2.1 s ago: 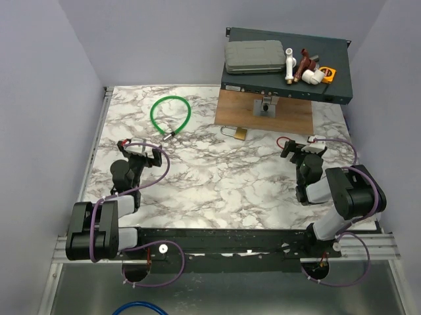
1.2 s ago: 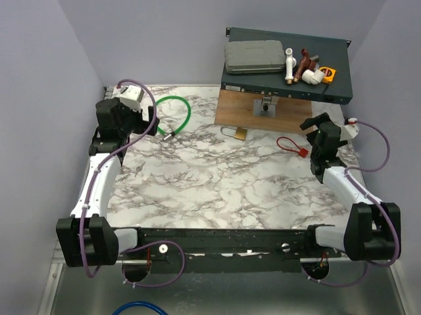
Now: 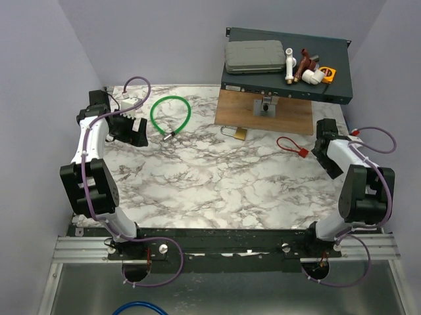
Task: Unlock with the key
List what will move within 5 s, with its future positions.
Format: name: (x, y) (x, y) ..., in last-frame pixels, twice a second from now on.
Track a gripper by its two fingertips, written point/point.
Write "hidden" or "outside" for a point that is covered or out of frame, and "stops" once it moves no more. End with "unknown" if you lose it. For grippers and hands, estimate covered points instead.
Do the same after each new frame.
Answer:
robot's left gripper: (129, 137)/(147, 144) (131, 144)/(146, 150) (130, 154)/(142, 158) (138, 163)/(144, 166) (139, 165)/(143, 167) (141, 166)/(141, 166) (158, 168)/(158, 168) (186, 173)/(187, 174) (158, 152)/(175, 162) (115, 156)/(137, 159) (111, 171)/(125, 172)
robot's right gripper: (323, 159)/(336, 176) (295, 153)/(311, 167) (276, 145)/(292, 156) (258, 143)/(274, 150) (252, 141)/(268, 147) (255, 139)/(270, 144) (262, 142)/(276, 147) (264, 142)/(278, 148) (238, 149)/(254, 150) (173, 152)/(189, 146) (158, 164)/(173, 155)

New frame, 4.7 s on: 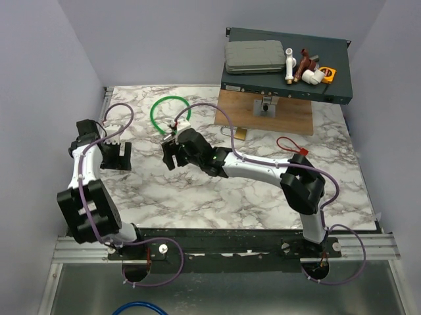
small silver keys: hidden (123, 177) (124, 175) (163, 179) (188, 182) stops
robot's left gripper: (110, 166)/(130, 168) (117, 171)/(123, 172) (121, 169)/(122, 170) (129, 169)/(129, 170) (185, 174)/(185, 175) (183, 172)/(194, 186) (122, 174)/(139, 182) (115, 171)/(129, 178) (120, 175)/(124, 177) (132, 175)/(132, 175) (195, 175)/(195, 175)
robot's right gripper: (164, 160)/(179, 152) (160, 164)/(174, 155) (170, 165)/(183, 157) (190, 163)/(201, 158) (226, 140)/(239, 140) (234, 138)/(248, 139) (233, 142)/(248, 143) (234, 142)/(249, 142) (237, 143)/(248, 143) (240, 142)/(247, 142) (259, 134)/(265, 135)

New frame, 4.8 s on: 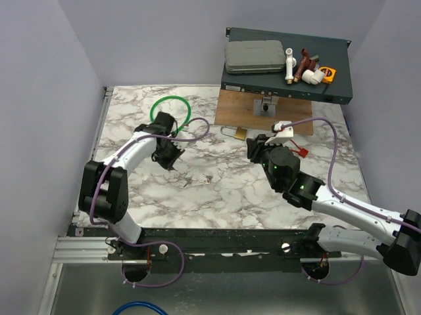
green cable lock: (170, 117) (170, 117) (170, 117) (170, 117) (170, 117) (170, 117) (171, 118) (177, 128) (179, 145) stops
small silver keys: (174, 170) (195, 178) (216, 185) (228, 190) stops
robot's left gripper: (169, 169)/(170, 169) (214, 182)/(215, 182) (223, 182)/(229, 192) (177, 165)/(189, 180) (123, 162)/(142, 166) (125, 161)/(143, 165) (127, 160)/(144, 164) (128, 159)/(145, 164) (129, 161)/(147, 166) stops
robot's right gripper: (249, 138)/(255, 138) (268, 132)/(275, 133) (273, 133)/(279, 134) (245, 129)/(260, 130) (182, 122)/(200, 118) (173, 131)/(190, 125) (172, 130)/(188, 125) (184, 139)/(194, 136) (184, 157)/(197, 153) (223, 133)/(242, 132) (272, 139)/(290, 144)

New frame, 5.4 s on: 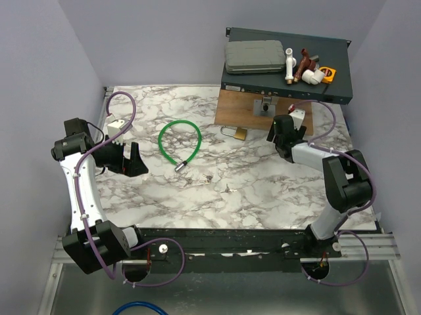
red cable padlock: hidden (292, 147) hidden (272, 160) stops
brass padlock: (234, 133) (234, 133) (234, 133) (234, 133) (234, 133) (234, 133) (234, 133) (234, 151) (234, 162) stops
robot's left gripper: (130, 163)/(148, 169) (130, 163)/(148, 170) (130, 163)/(148, 171) (129, 163)/(147, 171) (129, 163)/(147, 171) (130, 165)/(148, 172) (130, 166)/(147, 173) (129, 166)/(147, 173) (129, 168)/(148, 176) (132, 171)/(150, 179) (135, 173)/(152, 180)
robot's right gripper: (276, 134)/(293, 140) (273, 136)/(287, 143) (266, 148)/(276, 154) (257, 154)/(269, 159) (239, 143)/(258, 148) (234, 134)/(253, 139) (233, 132)/(250, 135) (238, 147)/(249, 149) (233, 163)/(246, 165) (226, 163)/(243, 164) (220, 187)/(234, 183)

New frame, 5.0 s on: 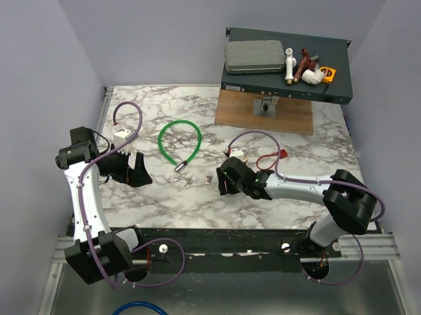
small silver keys: hidden hidden (227, 196) hidden hidden hidden (219, 192) (212, 187) (209, 185) (206, 184) hidden
robot's left gripper: (135, 173)/(152, 180) (135, 173)/(153, 180) (145, 174)/(161, 182) (160, 172)/(175, 182) (159, 172)/(174, 182) (156, 167)/(173, 179) (166, 172)/(176, 198) (193, 173)/(200, 198) (205, 175)/(207, 183) (209, 181)/(211, 192) (210, 184)/(210, 185)
robot's right gripper: (220, 187)/(234, 183) (223, 189)/(230, 187) (227, 189)/(227, 189) (221, 190)/(232, 186) (223, 195)/(231, 191) (226, 194)/(226, 194) (221, 189)/(221, 189) (208, 177)/(208, 177) (206, 176)/(206, 176) (207, 179)/(207, 179) (207, 181)/(208, 180)

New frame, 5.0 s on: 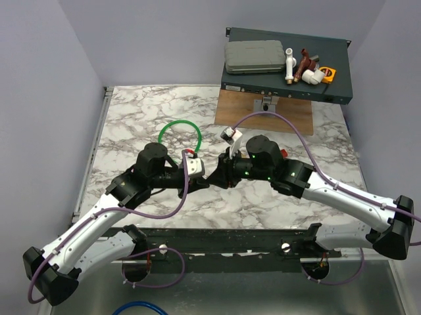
small silver keys: hidden (212, 175) (210, 169) (207, 165) (206, 167) (207, 172) (208, 176) (207, 179) (207, 181) (207, 183) (207, 185)
robot's left gripper: (210, 185)/(210, 185) (210, 176)/(210, 176) (209, 169)/(209, 169) (207, 165)/(207, 166) (206, 163)/(207, 168) (200, 159)/(206, 179) (205, 169)/(205, 174) (206, 171)/(206, 176) (206, 176)/(206, 177) (205, 177)/(205, 183) (206, 179)/(206, 179)
robot's right gripper: (206, 181)/(209, 177) (214, 172)/(222, 161) (210, 163)/(214, 157) (210, 160)/(210, 159) (209, 159)/(209, 159) (210, 162)/(210, 162) (209, 170)/(209, 170) (206, 171)/(206, 171) (204, 172)/(204, 172) (202, 173)/(202, 173) (202, 174)/(202, 174)

